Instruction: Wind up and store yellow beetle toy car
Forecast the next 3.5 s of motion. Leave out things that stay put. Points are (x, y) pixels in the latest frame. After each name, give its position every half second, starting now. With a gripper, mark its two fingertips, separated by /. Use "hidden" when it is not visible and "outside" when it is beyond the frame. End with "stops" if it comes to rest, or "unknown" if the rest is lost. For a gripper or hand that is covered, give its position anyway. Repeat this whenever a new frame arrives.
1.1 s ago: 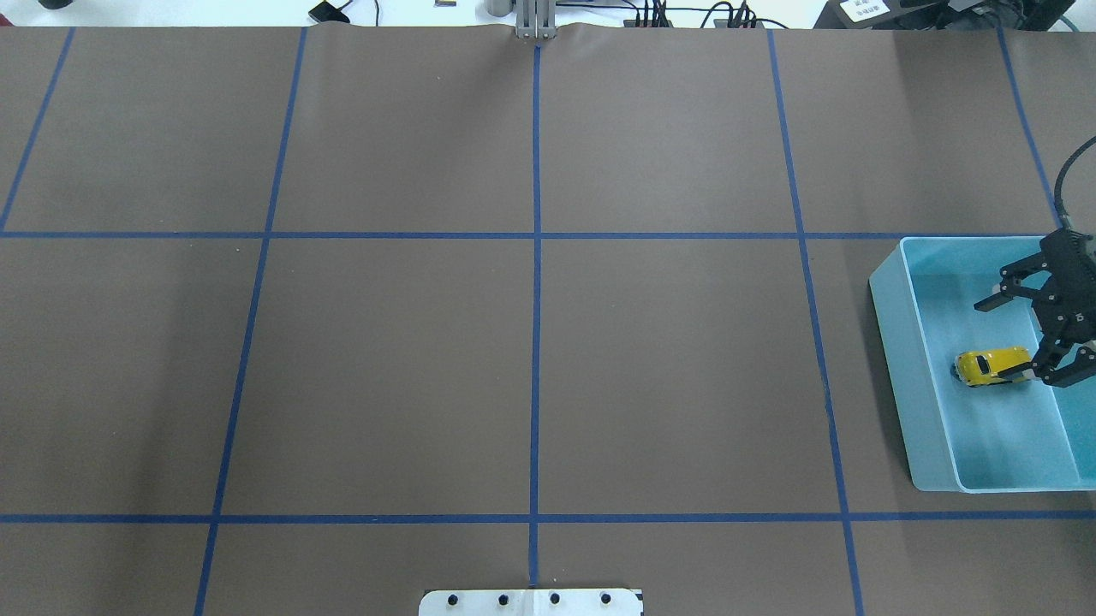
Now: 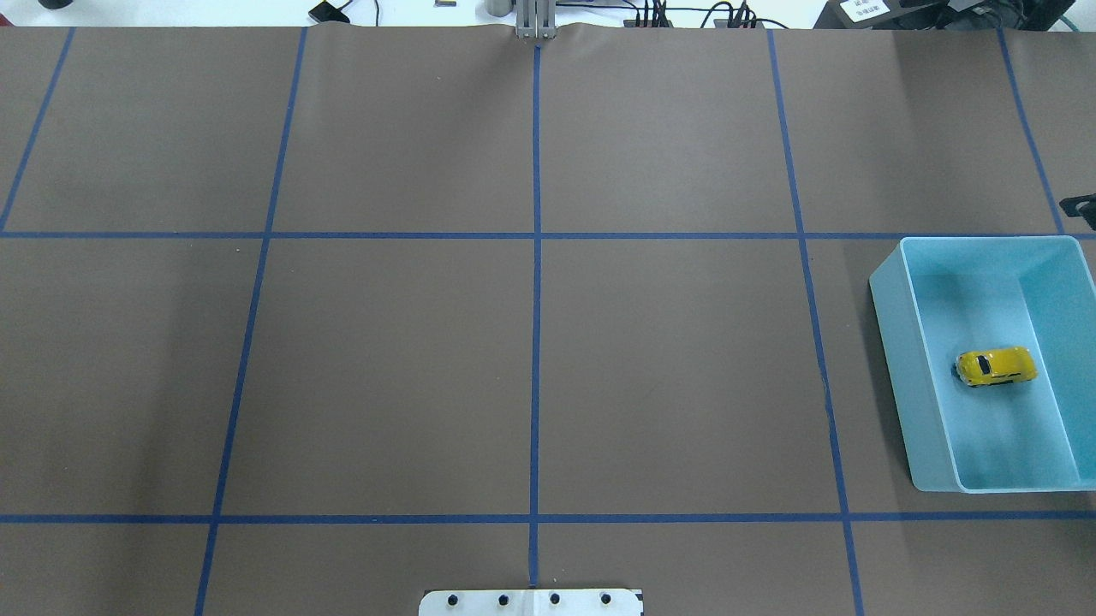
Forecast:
robot's right gripper: (1052, 220)/outside outside outside outside stops

